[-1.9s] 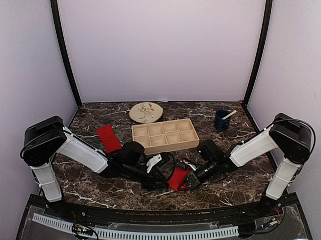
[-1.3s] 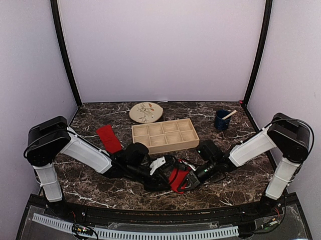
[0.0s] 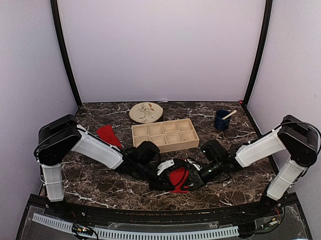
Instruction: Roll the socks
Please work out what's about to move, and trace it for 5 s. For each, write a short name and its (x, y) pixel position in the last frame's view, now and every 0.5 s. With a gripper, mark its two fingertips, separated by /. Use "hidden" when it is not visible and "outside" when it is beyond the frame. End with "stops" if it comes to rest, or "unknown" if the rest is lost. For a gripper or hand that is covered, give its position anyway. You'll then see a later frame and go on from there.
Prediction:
robot's left gripper: (173, 189)/(173, 190) (172, 188)/(172, 189) (171, 188)/(172, 189) (171, 189)/(171, 189) (171, 189)/(171, 189) (166, 182)/(167, 184) (162, 176)/(165, 179) (167, 178)/(169, 184) (169, 181)/(171, 189) (174, 180)/(175, 189) (173, 185)/(174, 191)
robot's right gripper: (181, 189)/(184, 188) (186, 182)/(190, 180) (186, 182)/(190, 178) (179, 192)/(183, 185) (181, 190)/(182, 189) (179, 192)/(180, 191) (182, 187)/(182, 187) (183, 189)/(183, 189) stops

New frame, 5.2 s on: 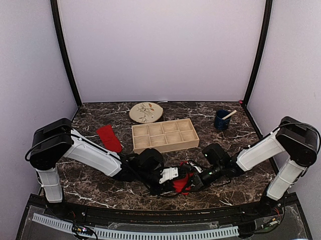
robot's left gripper: (174, 187)/(174, 190) (176, 188)/(176, 190) (174, 187)/(174, 188) (174, 189)/(175, 189) (174, 189)/(174, 190) (173, 190)/(174, 191) (174, 190)/(174, 190) (173, 188)/(174, 190) (173, 187)/(174, 190) (171, 183)/(172, 186) (166, 178)/(168, 182)
robot's right gripper: (183, 191)/(184, 191) (184, 189)/(186, 189) (190, 185)/(194, 185) (193, 182)/(197, 179) (186, 190)/(190, 184) (181, 195)/(186, 187) (182, 194)/(184, 190) (183, 192)/(184, 191) (184, 191)/(185, 190) (184, 189)/(185, 188) (186, 188)/(187, 187)

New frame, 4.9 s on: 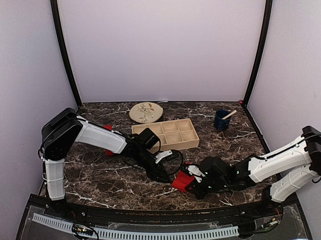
red sock: (184, 179) (185, 178) (183, 180) (181, 183) (180, 184) (179, 185) (179, 185) (179, 184) (178, 183) stops
robot's left gripper: (167, 178)/(169, 182) (164, 175)/(166, 179) (170, 176)/(171, 182) (170, 178)/(171, 185) (172, 184)/(171, 192) (171, 188)/(171, 193) (172, 191)/(172, 192) (172, 192)/(172, 193) (170, 190)/(170, 191) stops
robot's right gripper: (186, 188)/(187, 187) (185, 187)/(186, 187) (183, 190)/(184, 190) (182, 194)/(183, 193) (181, 194)/(182, 193) (181, 194)/(182, 194) (181, 194)/(182, 194) (184, 189)/(187, 188) (188, 184)/(192, 182) (190, 181)/(194, 178) (187, 186)/(192, 181)

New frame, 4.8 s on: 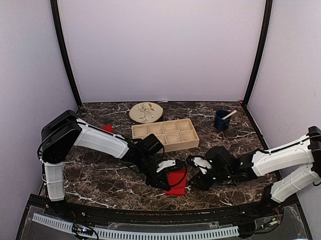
robot's left gripper: (169, 189)/(169, 190) (168, 191)/(168, 191) (168, 190)/(168, 191) (169, 190)/(169, 190) (169, 190)/(169, 191) (168, 186)/(169, 189) (166, 183)/(167, 186) (162, 176)/(164, 180) (160, 172)/(162, 176) (162, 173)/(164, 179) (164, 178)/(165, 186)
robot's right gripper: (189, 183)/(194, 179) (187, 187)/(192, 181) (181, 194)/(185, 186) (177, 197)/(181, 189) (178, 195)/(179, 192) (178, 194)/(178, 193) (177, 193)/(178, 193) (177, 191)/(178, 191) stops

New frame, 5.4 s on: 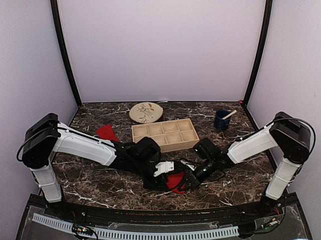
robot's left gripper: (167, 181)/(168, 189) (167, 183)/(167, 191) (168, 186)/(168, 188) (169, 186)/(169, 187) (168, 184)/(169, 186) (168, 184)/(168, 185) (167, 184)/(167, 185) (166, 184)/(166, 185) (165, 185)/(165, 185) (165, 185)/(165, 186) (162, 181)/(163, 183)
robot's right gripper: (179, 190)/(179, 189) (179, 190)/(179, 189) (179, 190)/(180, 189) (181, 187)/(183, 186) (186, 181)/(189, 180) (191, 175)/(195, 173) (186, 180)/(190, 175) (177, 186)/(181, 180) (176, 188)/(179, 181) (174, 187)/(176, 184) (173, 187)/(174, 186)

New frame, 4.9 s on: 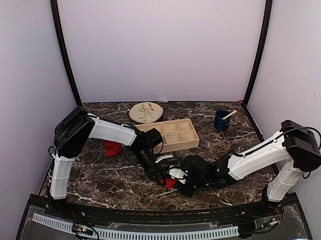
robot's left gripper: (163, 183)/(164, 185) (158, 176)/(160, 179) (155, 170)/(157, 174) (152, 164)/(155, 169) (160, 173)/(162, 180) (162, 176)/(163, 184) (164, 177)/(165, 186) (166, 179)/(166, 188) (167, 182)/(167, 184) stops
robot's right gripper: (174, 187)/(174, 186) (173, 187)/(173, 186) (172, 185)/(173, 184) (174, 184)/(174, 184) (174, 184)/(175, 184) (174, 185)/(175, 185) (174, 187)/(175, 186) (175, 188)/(175, 187) (176, 188)/(176, 187) (179, 186)/(181, 185) (187, 179)/(190, 179)

